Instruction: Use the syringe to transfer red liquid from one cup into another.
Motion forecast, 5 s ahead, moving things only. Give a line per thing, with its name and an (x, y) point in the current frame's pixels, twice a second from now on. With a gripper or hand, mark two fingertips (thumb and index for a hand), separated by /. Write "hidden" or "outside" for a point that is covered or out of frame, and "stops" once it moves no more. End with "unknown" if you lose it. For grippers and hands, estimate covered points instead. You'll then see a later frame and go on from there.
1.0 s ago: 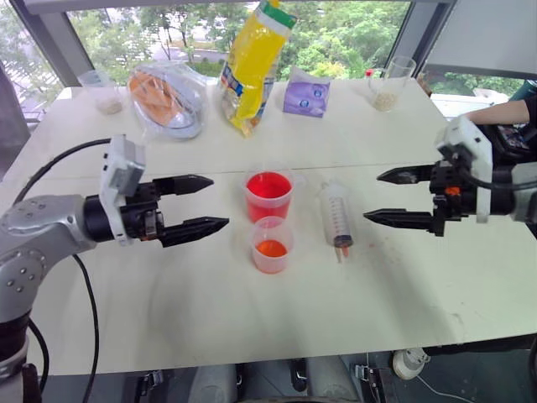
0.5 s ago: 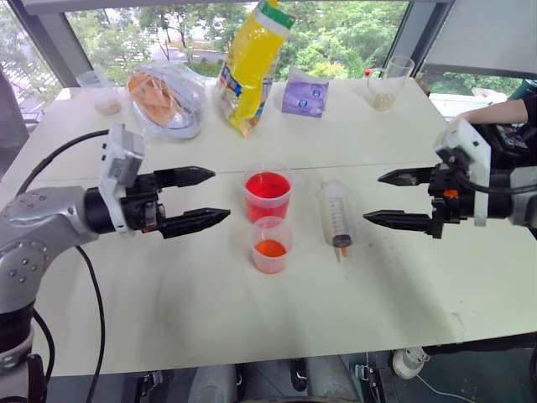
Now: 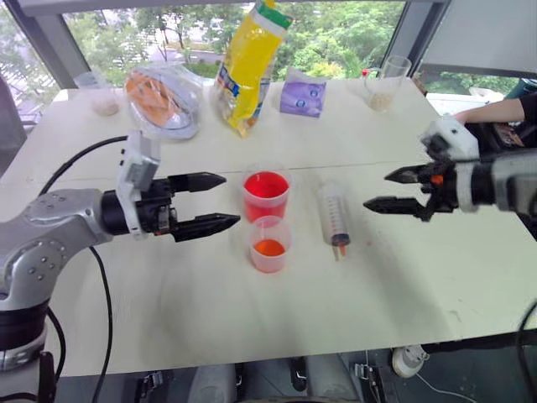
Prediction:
clear plastic syringe: (336, 217) (336, 217) (338, 215) (352, 220) (319, 113) (272, 116) (264, 151) (266, 154) (266, 154) (269, 146) (270, 138)
left gripper: (241, 218)/(227, 180) (249, 217)/(236, 179) (249, 219)/(233, 182) (243, 216)/(224, 181) (231, 181)/(215, 146) (232, 166)/(217, 128) (257, 139)/(237, 104) (273, 127)/(256, 102) (265, 118)/(260, 112) (271, 108)/(265, 102) (273, 104)/(264, 95)
right gripper: (362, 204)/(384, 178) (335, 204)/(347, 194) (325, 209)/(341, 194) (329, 212)/(343, 198) (294, 97)/(314, 81) (250, 102)/(274, 91) (248, 147)/(269, 131) (246, 146)/(269, 132) (245, 148)/(269, 133) (249, 145)/(272, 131) (251, 142)/(274, 128)
human hand on the left: (453, 127)/(446, 131) (456, 128)/(447, 131) (454, 135)/(446, 134) (458, 137)/(450, 133) outside (460, 136)/(451, 133) stops

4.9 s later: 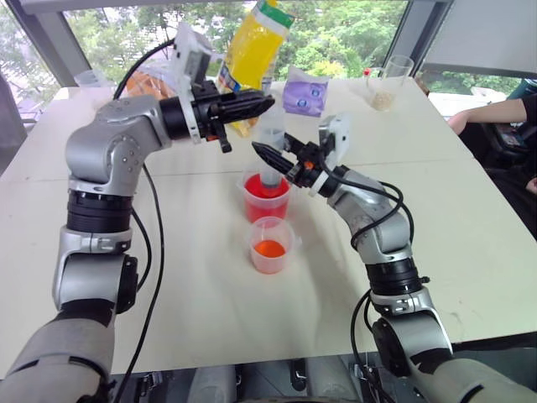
clear plastic syringe: (271, 140) (268, 131) (272, 122) (279, 144) (269, 181) (268, 181) (268, 181) (265, 186) (264, 188) (264, 181) (304, 193)
left gripper: (275, 101)/(268, 95) (266, 115)/(251, 94) (238, 114)/(218, 86) (234, 126)/(216, 97) (247, 142)/(240, 109) (274, 145)/(268, 112) (272, 128)/(267, 123) (266, 139)/(262, 132) (266, 145)/(261, 139) (280, 162)/(268, 129) (263, 171)/(251, 139)
right gripper: (252, 144)/(274, 130) (250, 135)/(273, 120) (250, 124)/(275, 109) (256, 151)/(284, 132) (248, 187)/(271, 166) (248, 189)/(270, 167) (246, 187)/(269, 166) (243, 186)/(266, 165) (242, 186)/(265, 165) (243, 173)/(265, 154) (283, 182)/(302, 167)

